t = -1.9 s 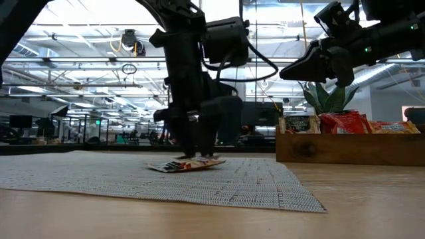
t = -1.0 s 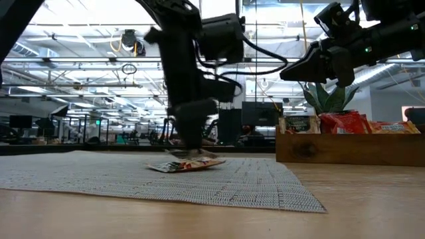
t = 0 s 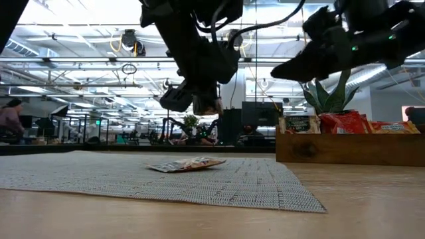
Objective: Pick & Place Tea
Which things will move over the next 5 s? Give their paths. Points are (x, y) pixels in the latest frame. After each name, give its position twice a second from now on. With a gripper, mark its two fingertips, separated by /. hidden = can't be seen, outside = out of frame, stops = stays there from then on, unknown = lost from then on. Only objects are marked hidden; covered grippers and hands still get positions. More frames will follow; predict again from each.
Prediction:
tan tea packet: (208, 106) (209, 100) (210, 99) (211, 99) (211, 97) (228, 71) (237, 57) (240, 55) (243, 52) stops
robot's left gripper: (217, 104)/(217, 105) (220, 97)/(219, 98) (222, 95)/(221, 96) (223, 95)/(222, 96) (224, 93)/(221, 98) (220, 60)/(219, 65) (235, 26)/(235, 26) (224, 51)/(226, 49) (235, 52)/(240, 41) (237, 52)/(242, 41) (239, 47)/(241, 42)
robot's right gripper: (271, 73)/(270, 74) (245, 85)/(243, 88) (225, 87)/(220, 95) (222, 88)/(220, 93) (220, 90)/(220, 90) (236, 74)/(236, 74) (261, 49)/(261, 49) (262, 45)/(262, 45) stops

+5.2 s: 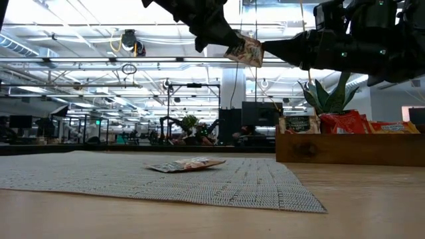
tan tea packet: (244, 50) (244, 58) (253, 71) (282, 83) (295, 92) (291, 116) (289, 123) (289, 124) stops
robot's left gripper: (241, 43)/(241, 43) (234, 45)/(234, 45) (245, 67)/(245, 67) (282, 67)/(282, 67) (293, 78)/(293, 78) (290, 111)/(290, 111) (287, 112)/(287, 112) (287, 106)/(289, 111) (286, 66)/(287, 64) (271, 39)/(268, 31) (153, 152)/(152, 150)
robot's right gripper: (261, 45)/(261, 45) (276, 36)/(276, 36) (298, 41)/(298, 41) (297, 42)/(297, 42) (297, 42)/(297, 42) (298, 42)/(298, 42) (297, 43)/(297, 43) (297, 44)/(297, 44) (296, 46)/(296, 46) (292, 60)/(292, 60) (292, 60)/(292, 60)

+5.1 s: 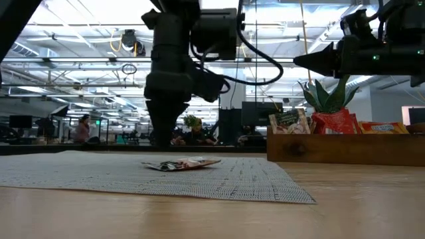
tan tea packet: (182, 164) (182, 164) (182, 164) (182, 164) (182, 164) (182, 164) (180, 164) (172, 166) (167, 167) (168, 167) (173, 164)
robot's left gripper: (160, 152)/(160, 153) (163, 150)/(167, 152) (196, 68)/(200, 68) (169, 78)/(168, 77) (174, 132)/(174, 132) (197, 146)/(196, 146) (214, 150)/(214, 150) (202, 154)/(202, 154) (174, 137)/(173, 137) (161, 170)/(160, 170) (163, 140)/(163, 140)

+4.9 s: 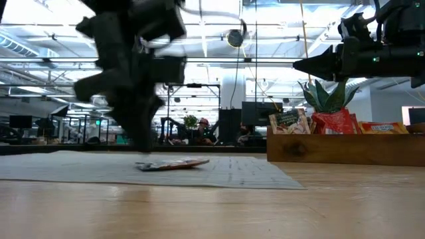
tan tea packet: (173, 164) (173, 164) (173, 164) (175, 164) (168, 162) (166, 162) (168, 163) (169, 163) (177, 160) (183, 119) (214, 86)
grey woven placemat: (144, 169) (144, 169) (144, 169) (144, 169) (138, 168) (135, 166) (135, 166) (137, 166) (142, 167) stops
robot's left gripper: (152, 158)/(152, 158) (179, 111)/(178, 111) (182, 140)/(182, 140) (172, 163)/(172, 163) (161, 175)/(161, 175) (144, 156)/(144, 156) (181, 138)/(180, 138) (177, 173)/(171, 176) (182, 176)/(178, 178) (190, 125)/(190, 125) (222, 84)/(221, 85)
robot's right gripper: (292, 64)/(292, 64) (292, 64)/(292, 64) (292, 63)/(292, 63) (292, 63)/(292, 63) (292, 63)/(292, 63) (292, 63)/(292, 63) (292, 63)/(292, 63) (292, 64)/(292, 64) (292, 64)/(292, 64) (291, 62)/(291, 62) (256, 74)/(255, 82)

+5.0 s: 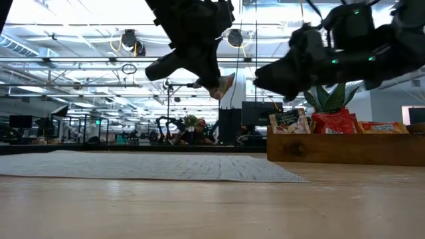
tan tea packet: (214, 86) (214, 84) (222, 78) (232, 71) (235, 68) (235, 66) (235, 65) (235, 65) (235, 66) (235, 67) (249, 67)
robot's left gripper: (222, 84)/(221, 85) (223, 80)/(223, 81) (223, 79)/(222, 81) (215, 59)/(215, 60) (230, 60)/(231, 55) (232, 57)/(233, 52) (234, 70)/(234, 68) (233, 61)/(233, 60) (233, 61)/(234, 58) (232, 64)/(232, 64) (242, 59)/(242, 59)
robot's right gripper: (256, 74)/(255, 82) (224, 69)/(220, 81) (223, 79)/(223, 79) (246, 67)/(245, 67) (247, 64)/(247, 64) (246, 63)/(246, 63) (246, 61)/(246, 61) (246, 61)/(246, 61) (247, 66)/(247, 66) (245, 70)/(245, 71) (278, 51)/(279, 53)

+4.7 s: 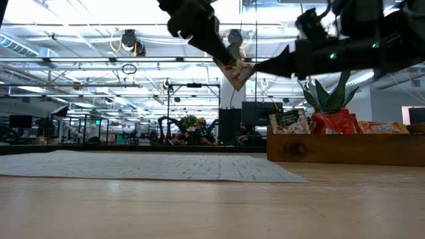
tan tea packet: (234, 68) (259, 70) (281, 94) (288, 114) (291, 121) stops
robot's left gripper: (232, 61)/(232, 61) (248, 66)/(248, 66) (273, 88)/(273, 88) (279, 107)/(279, 107) (278, 126)/(278, 126) (287, 118)/(287, 119) (289, 96)/(291, 99) outside (152, 35)/(144, 24) (120, 63)/(117, 54) (118, 66)/(116, 58)
robot's right gripper: (251, 70)/(252, 70) (291, 47)/(292, 49) (296, 49)/(297, 51) (296, 49)/(298, 51) (296, 49)/(298, 51) (296, 50)/(297, 52) (296, 50)/(297, 52) (308, 40)/(307, 43) (317, 43)/(316, 47) (320, 53)/(319, 57) (329, 49)/(324, 54)

